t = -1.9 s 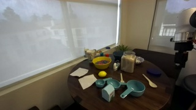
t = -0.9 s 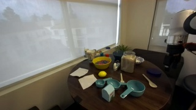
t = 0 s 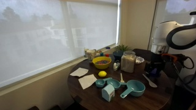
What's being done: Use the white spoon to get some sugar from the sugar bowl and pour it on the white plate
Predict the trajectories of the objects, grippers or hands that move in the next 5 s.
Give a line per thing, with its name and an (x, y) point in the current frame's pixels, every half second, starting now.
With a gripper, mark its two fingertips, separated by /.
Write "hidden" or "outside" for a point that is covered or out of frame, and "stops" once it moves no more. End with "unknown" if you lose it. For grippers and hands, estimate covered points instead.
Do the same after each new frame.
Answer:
white plastic spoon: (150, 81) (150, 81) (150, 81) (149, 82) (148, 79) (146, 70) (146, 64) (145, 59) (142, 50) (141, 49) (141, 48)
gripper: (157, 75)/(148, 77) (151, 77)/(145, 77) (149, 78)/(143, 79) (146, 78)/(144, 79) (145, 77)/(143, 78) (143, 68)/(142, 68) (143, 69)/(142, 69) (143, 59)/(142, 59) (139, 46)/(138, 46) stops

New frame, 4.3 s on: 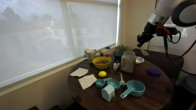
white plastic spoon: (141, 49) (141, 49) (136, 46) (128, 44) (126, 46) (126, 48) (125, 50) (125, 51) (125, 51) (126, 51) (128, 51)
gripper: (139, 46)/(138, 46) (139, 46)/(138, 46) (133, 41)/(132, 41) (129, 42)/(127, 42) (126, 44)/(124, 44) (125, 45)/(124, 45) (125, 47)/(123, 47) (124, 48)/(123, 48) (125, 49)/(124, 49) (126, 49)/(125, 49) (128, 50)/(127, 50)

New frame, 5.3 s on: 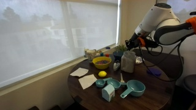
white plastic spoon: (128, 51) (129, 51) (129, 50) (130, 49) (130, 48) (130, 46) (132, 42) (136, 40) (140, 41) (140, 42) (138, 43)
gripper: (128, 50)/(127, 50) (129, 50)/(128, 49) (129, 49)/(128, 48) (131, 48)/(129, 48) (131, 46)/(129, 46) (131, 45)/(129, 45) (133, 42)/(132, 41) (138, 40)/(136, 40) (140, 41)/(139, 40) (140, 42)/(139, 41) (138, 42)/(137, 42)

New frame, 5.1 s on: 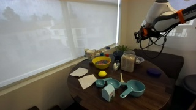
white plastic spoon: (137, 43) (136, 42) (135, 41) (134, 40) (135, 38) (135, 36) (136, 35) (137, 34) (139, 39) (141, 47) (142, 51)
gripper: (138, 42)/(137, 42) (137, 41)/(135, 41) (135, 40)/(134, 39) (135, 38)/(134, 38) (135, 36)/(134, 36) (136, 35)/(135, 35) (136, 32)/(135, 32) (136, 31)/(135, 31) (140, 37)/(138, 36) (141, 46)/(140, 46) (143, 50)/(142, 49)

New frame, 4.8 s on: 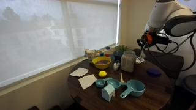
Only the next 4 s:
white plastic spoon: (142, 50) (142, 52) (144, 67) (147, 77) (148, 80) stops
gripper: (143, 50)/(141, 49) (143, 51)/(141, 51) (144, 65)/(142, 65) (146, 75)/(144, 75) (147, 78)/(145, 78) (148, 75)/(141, 76) (148, 63)/(137, 63) (152, 49)/(142, 50) (154, 38)/(145, 39)

